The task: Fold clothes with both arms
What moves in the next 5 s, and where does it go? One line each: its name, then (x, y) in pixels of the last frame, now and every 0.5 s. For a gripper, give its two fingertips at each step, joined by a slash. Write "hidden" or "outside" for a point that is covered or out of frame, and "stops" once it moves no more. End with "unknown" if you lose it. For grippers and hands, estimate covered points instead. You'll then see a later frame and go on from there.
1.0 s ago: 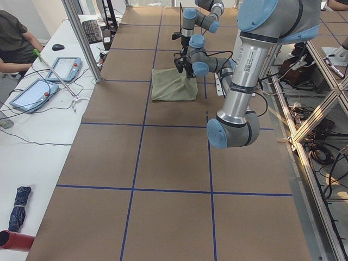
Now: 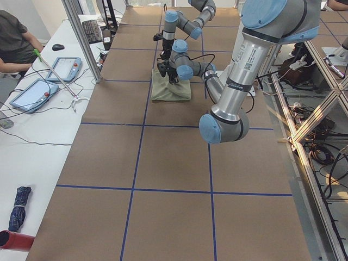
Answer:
robot's left gripper: (170, 83)/(170, 82) (152, 92)/(148, 83) (144, 96)/(140, 85) (138, 107)/(136, 95) (137, 110)/(136, 98) (137, 110)/(136, 97) (132, 111)/(132, 98) (117, 132)/(123, 118) (110, 162)/(121, 148) (118, 185)/(131, 170) (131, 202)/(142, 184)
robot's right gripper: (165, 65)/(166, 65) (158, 69)/(162, 67) (154, 65)/(162, 61) (165, 74)/(169, 69) (162, 83)/(163, 75) (151, 77)/(152, 69) (141, 65)/(143, 58) (142, 34)/(142, 27) (156, 13)/(154, 8) (167, 8)/(165, 4) (170, 7)/(168, 3)

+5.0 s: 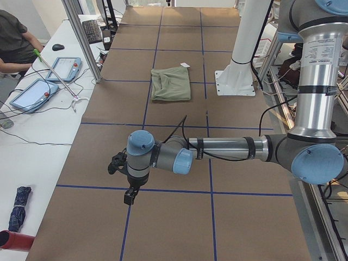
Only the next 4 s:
robot's left gripper: (132, 202)/(142, 184) (142, 192)/(149, 173) (144, 188)/(150, 169) stops

